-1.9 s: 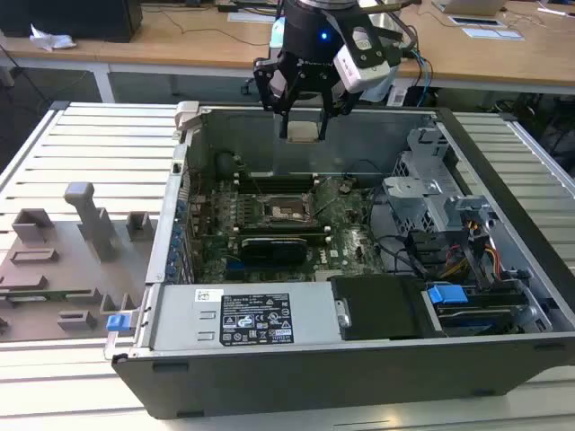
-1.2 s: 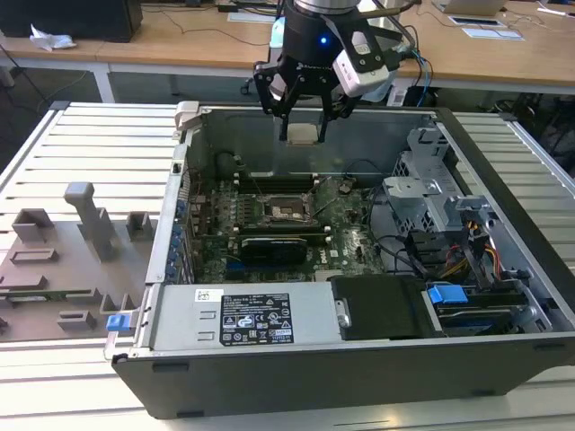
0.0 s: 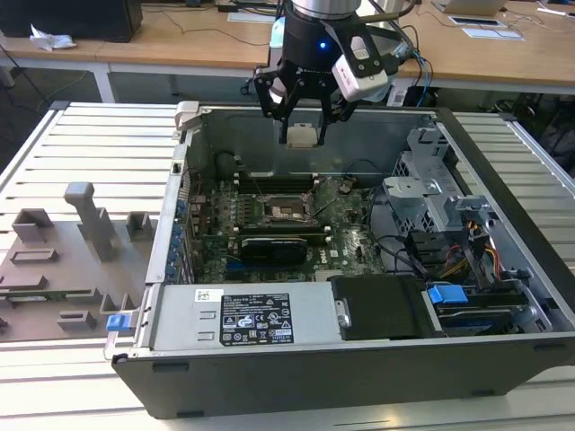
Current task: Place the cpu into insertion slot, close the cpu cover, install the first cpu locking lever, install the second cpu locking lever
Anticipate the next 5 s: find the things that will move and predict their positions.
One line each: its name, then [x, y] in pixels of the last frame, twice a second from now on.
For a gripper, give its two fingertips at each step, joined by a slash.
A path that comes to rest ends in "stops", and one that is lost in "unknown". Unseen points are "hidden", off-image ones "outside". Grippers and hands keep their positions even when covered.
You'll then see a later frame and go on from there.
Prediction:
silver CPU chip: [302, 136] [302, 137] [301, 138] [301, 139] [301, 140] [301, 143] [300, 148] [300, 152] [299, 155] [299, 157] [299, 160]
gripper: [317, 142]/[285, 141] [317, 143]/[285, 142] [317, 144]/[285, 142] [317, 145]/[285, 143] [316, 146]/[285, 144] [316, 148]/[285, 147] [315, 154]/[285, 153] [315, 157]/[284, 156] [314, 160]/[284, 159] [314, 162]/[284, 161] [313, 166]/[284, 164]

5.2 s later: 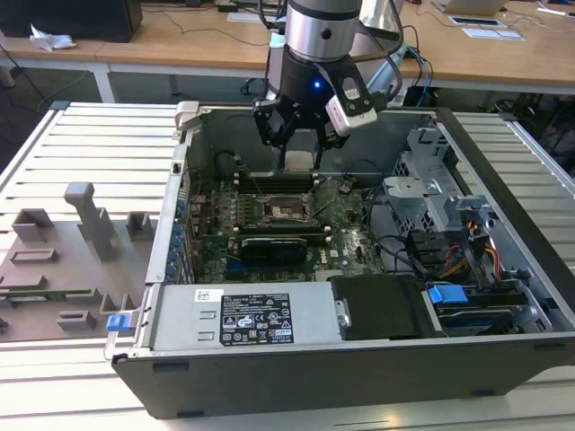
silver CPU chip: [298, 162] [298, 166] [297, 170] [296, 175] [295, 180] [294, 185] [294, 189] stops
gripper: [313, 167]/[284, 166] [313, 170]/[283, 169] [312, 174]/[283, 173] [310, 179]/[282, 178] [309, 184]/[281, 183] [308, 190]/[281, 189] [308, 194]/[280, 193] stops

